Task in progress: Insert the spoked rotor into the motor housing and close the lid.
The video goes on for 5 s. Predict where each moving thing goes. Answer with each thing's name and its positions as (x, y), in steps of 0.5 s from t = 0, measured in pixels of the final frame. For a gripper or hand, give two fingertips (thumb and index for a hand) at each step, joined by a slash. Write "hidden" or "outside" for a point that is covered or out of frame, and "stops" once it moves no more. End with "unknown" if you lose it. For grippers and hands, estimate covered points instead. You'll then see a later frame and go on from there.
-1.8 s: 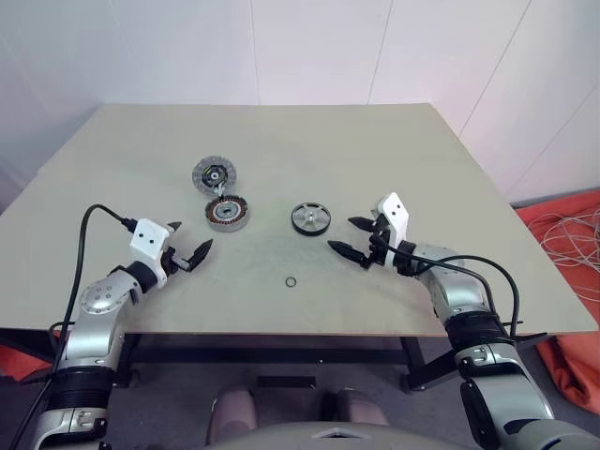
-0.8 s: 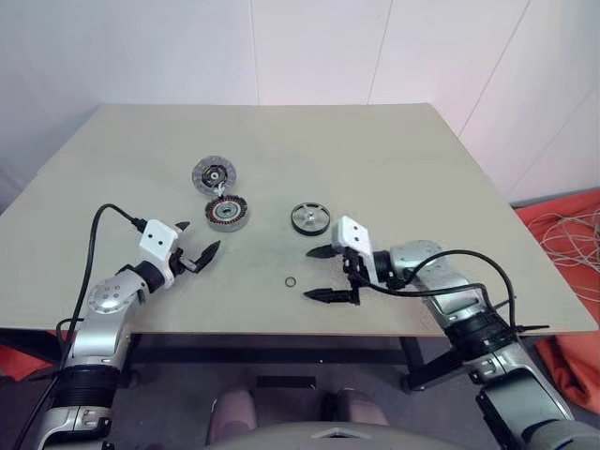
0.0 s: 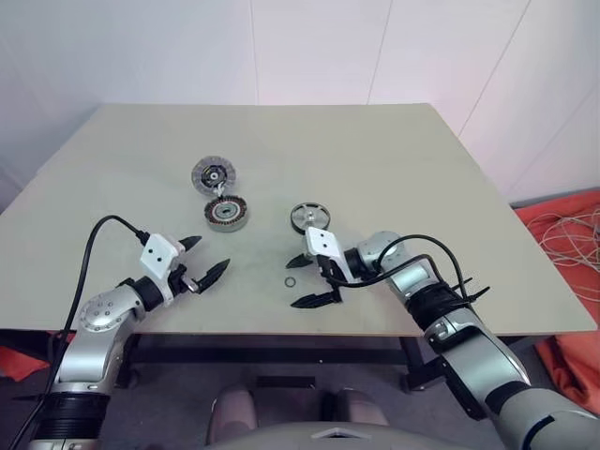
small metal ring: (291, 281) (288, 282) (321, 263) (339, 255) (341, 255) (339, 255) (338, 255) hidden hidden (338, 255) (338, 255)
motor housing with copper coils: (227, 213) (223, 214) (222, 214) (222, 214) (222, 214) (220, 214) (217, 215) (215, 215) (214, 215) (215, 214) (219, 213)
round grey motor lid: (214, 175) (210, 176) (208, 177) (209, 177) (208, 176) (206, 176) (203, 176) (201, 176) (200, 176) (201, 176) (205, 176)
left gripper: (202, 236)/(231, 259) (201, 232)/(229, 254) (199, 229)/(227, 251) (199, 228)/(227, 250) (196, 231)/(225, 251) (191, 236)/(221, 252) (179, 248)/(210, 261) (171, 260)/(202, 270) (170, 258)/(202, 268) (174, 249)/(206, 259) (179, 240)/(210, 251)
right gripper: (285, 267)/(290, 306) (284, 276)/(286, 288) (318, 258)/(318, 269) (337, 247)/(333, 267) (324, 234)/(319, 262) (295, 215)/(293, 249) (259, 206)/(260, 243) (232, 210)/(235, 249) (226, 214)/(230, 250) (246, 222)/(246, 238) (281, 215)/(279, 225)

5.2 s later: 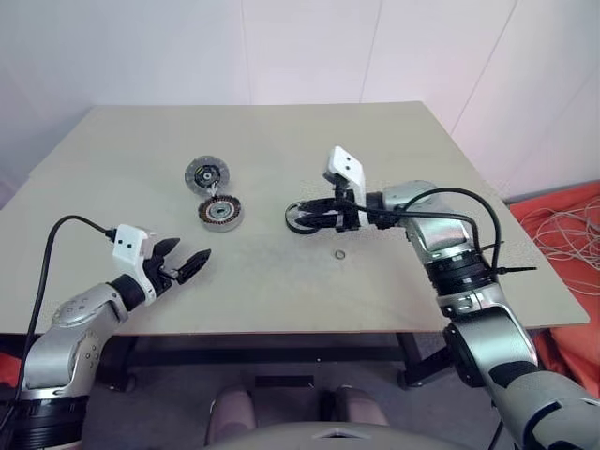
motor housing with copper coils: (220, 213) (221, 213) (222, 213) (222, 213) (219, 213) (219, 213) (219, 213) (219, 213) (220, 213) (223, 226) (224, 238)
round grey motor lid: (207, 175) (208, 175) (209, 175) (209, 175) (205, 175) (205, 175) (205, 175) (205, 175) (207, 175) (208, 188) (205, 200)
right gripper: (296, 207)/(294, 220) (321, 202)/(309, 233) (321, 206)/(311, 239) (304, 200)/(299, 235) (257, 202)/(256, 239) (236, 202)/(236, 238) (225, 206)/(225, 241) (225, 210)/(227, 247) (259, 210)/(258, 247) (261, 214)/(261, 251) (257, 222)/(258, 261)
human hand: outside outside outside outside outside outside outside (510, 220)/(504, 208) (264, 193)/(252, 190) (250, 209)/(241, 203) (237, 221)/(230, 215)

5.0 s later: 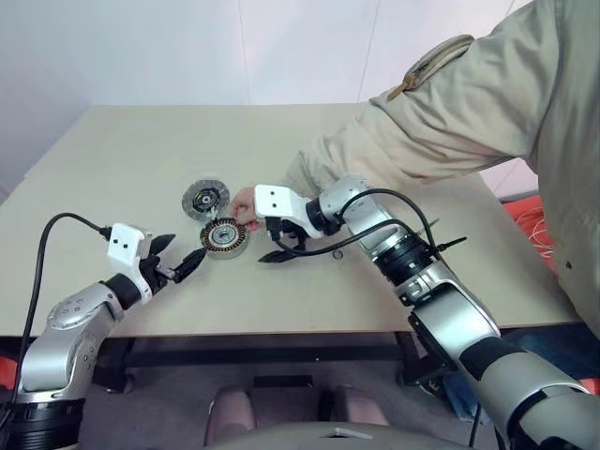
motor housing with copper coils: (224, 238) (224, 238) (224, 238) (224, 237) (231, 229) (245, 228) (263, 245) (254, 250) (248, 256) (257, 256) (257, 256)
round grey motor lid: (205, 200) (206, 199) (206, 199) (209, 197) (232, 189) (247, 187) (266, 202) (257, 207) (249, 214) (260, 214) (260, 214)
left gripper: (175, 234)/(207, 247) (171, 242)/(203, 255) (167, 249)/(199, 262) (171, 248)/(204, 261) (173, 246)/(206, 260) (180, 240)/(212, 255) (183, 238)/(214, 253) (184, 238)/(215, 253) (186, 238)/(216, 253) (183, 236)/(213, 253) (182, 243)/(210, 262)
right gripper: (257, 222)/(258, 261) (246, 226)/(255, 264) (235, 231)/(252, 267) (235, 234)/(246, 254) (242, 232)/(246, 240) (256, 230)/(260, 238) (274, 247)/(278, 255) (263, 247)/(273, 265) (255, 246)/(273, 277) (298, 212)/(297, 250) (345, 230)/(328, 254)

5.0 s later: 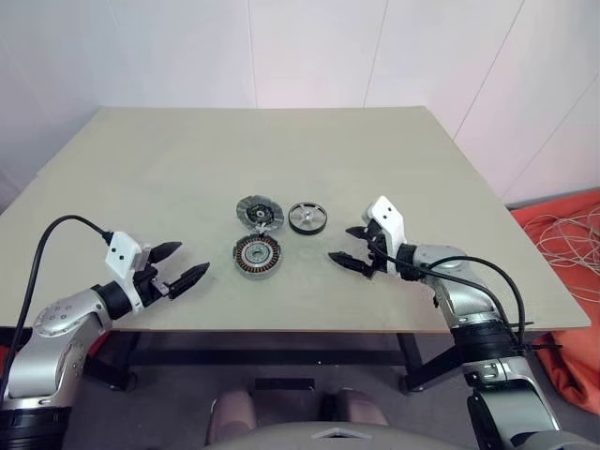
small metal ring: (342, 255) (342, 255) (341, 257) (321, 256) (288, 254) (255, 252) stops
right gripper: (345, 230)/(328, 254) (346, 243)/(330, 268) (341, 250)/(334, 261) (321, 250)/(316, 259) (288, 248)/(283, 257) (255, 247)/(250, 256) (254, 247)/(249, 256) (252, 247)/(248, 255) (252, 247)/(248, 256) (252, 247)/(248, 258) (248, 233)/(239, 265)

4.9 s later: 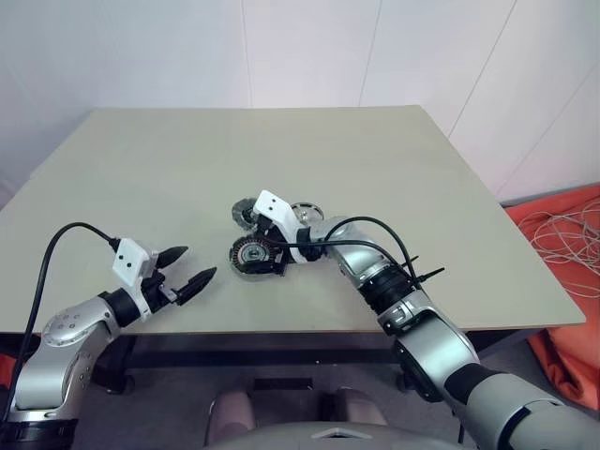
right gripper: (248, 234)/(239, 268) (247, 226)/(238, 250) (250, 244)/(247, 250) (251, 249)/(248, 255) (252, 239)/(249, 244) (255, 238)/(252, 243) (307, 217)/(304, 222) (313, 216)/(324, 229) (308, 211)/(317, 234) (309, 217)/(312, 226) (315, 212)/(317, 217)

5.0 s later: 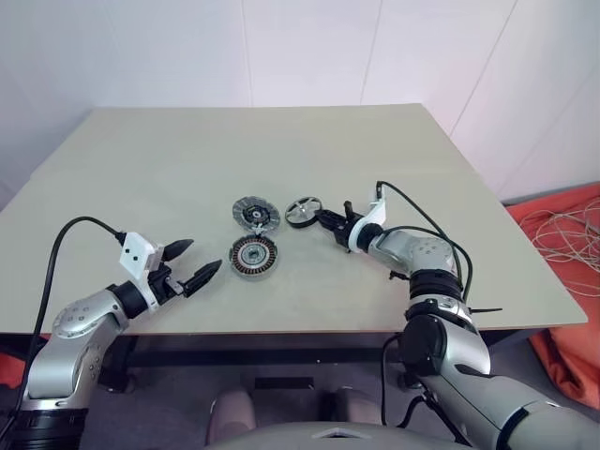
spoked rotor: (304, 212) (307, 228) (285, 240) (254, 242) (248, 250) (248, 252) (250, 249) (252, 249) (255, 252) (263, 253) (272, 254)
motor housing with copper coils: (253, 257) (255, 258) (257, 259) (257, 259) (257, 259) (257, 259) (257, 259) (257, 259) (257, 259) (264, 259) (272, 260)
round grey motor lid: (256, 215) (258, 215) (260, 216) (260, 216) (260, 216) (260, 216) (260, 216) (260, 216) (260, 216) (267, 217) (273, 219)
left gripper: (194, 240)/(222, 260) (196, 241)/(223, 261) (196, 243)/(223, 263) (175, 250)/(204, 269) (171, 252)/(201, 272) (172, 251)/(202, 271) (173, 247)/(203, 268) (175, 245)/(205, 265) (177, 243)/(207, 263) (182, 242)/(212, 262) (187, 241)/(216, 261)
right gripper: (315, 212)/(317, 217) (323, 228)/(325, 234) (306, 239)/(309, 245) (274, 237)/(276, 244) (266, 243)/(269, 250) (264, 245)/(267, 251) (266, 243)/(269, 250) (267, 241)/(271, 250) (265, 240)/(272, 252) (271, 240)/(281, 253) (278, 241)/(290, 254)

